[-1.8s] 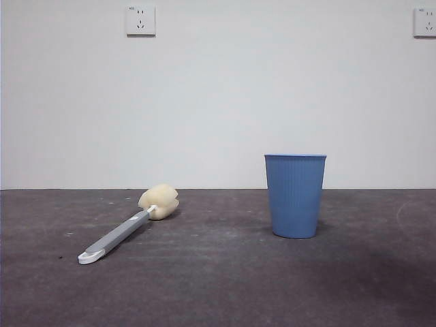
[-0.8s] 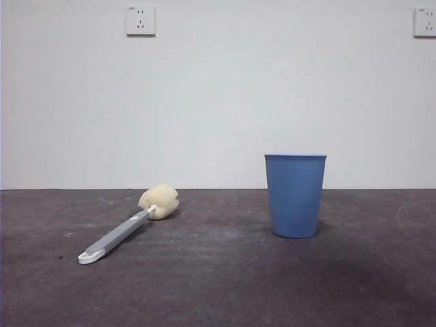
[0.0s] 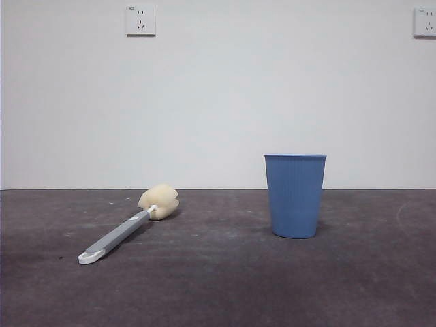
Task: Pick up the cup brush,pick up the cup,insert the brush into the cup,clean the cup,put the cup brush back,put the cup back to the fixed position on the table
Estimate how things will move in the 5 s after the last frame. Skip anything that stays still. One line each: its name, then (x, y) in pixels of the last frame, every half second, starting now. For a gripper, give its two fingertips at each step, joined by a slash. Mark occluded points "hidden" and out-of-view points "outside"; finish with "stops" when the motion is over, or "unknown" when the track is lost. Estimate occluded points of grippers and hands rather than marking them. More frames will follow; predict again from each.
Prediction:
sponge cup brush with gray handle: (134, 221) (134, 221) (134, 221) (134, 221) (134, 221) (134, 221) (134, 221) (144, 221) (149, 172) (135, 103) (127, 80)
left gripper: outside outside outside outside outside (78, 214)/(136, 218) (85, 240)/(131, 247) (100, 247)/(116, 253) (97, 193)/(112, 199) (74, 121)/(87, 123) (60, 98)/(72, 98)
right gripper: outside outside outside outside outside outside outside outside outside (305, 129)/(367, 157) (285, 160)/(345, 175)

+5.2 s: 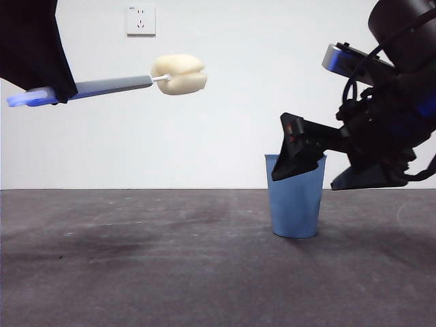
sponge cup brush with gray handle: (126, 83) (126, 84) (126, 91) (134, 100) (155, 116) (168, 137) (197, 171) (154, 176) (184, 170) (184, 165) (107, 120)
blue ribbed plastic cup: (295, 195) (295, 195) (292, 194) (336, 148) (362, 136) (347, 142) (309, 170) (308, 178) (300, 174) (310, 169) (349, 121)
left gripper: (57, 102)/(69, 100) (57, 102)/(69, 100) (45, 107)/(57, 108) (26, 118)/(37, 117) (11, 135)/(23, 132) (5, 154)/(19, 151) (65, 182)/(81, 177) outside (9, 178)/(24, 175) (51, 174)/(68, 170) outside
right gripper: (273, 178)/(332, 187) (264, 183)/(312, 191) (267, 188)/(305, 193) (316, 156)/(345, 144) (358, 158)/(364, 131) (357, 173)/(345, 135) (328, 206)/(307, 152) (326, 213)/(301, 157) (319, 211)/(296, 154) (326, 206)/(308, 153) (342, 166)/(347, 133)

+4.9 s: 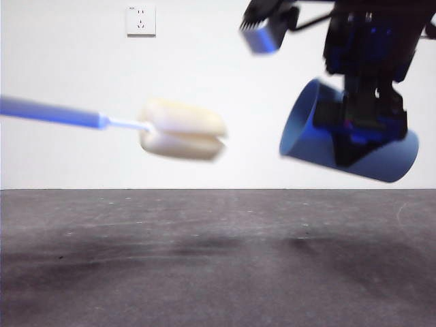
sponge cup brush with gray handle: (102, 120) (141, 120) (162, 184) (163, 210) (158, 214) stops
blue ribbed plastic cup: (346, 134) (367, 25) (383, 0) (376, 10) (322, 55) (304, 137) (296, 183) (296, 192) stops
left gripper: outside (101, 138)/(117, 142) (125, 205)/(141, 212) (128, 236)/(151, 240) (102, 202)/(159, 197) (51, 79)/(105, 42) (27, 42)/(80, 0) (23, 42)/(77, 0) (18, 44)/(69, 3) (10, 45)/(42, 20) (5, 26)/(19, 22)
right gripper: (342, 166)/(347, 133) outside outside outside (277, 69)/(328, 80) (279, 135)/(321, 141) (273, 182)/(312, 184) (271, 193)/(322, 194) (289, 144)/(355, 163) (349, 55)/(393, 84) (391, 35)/(399, 42)

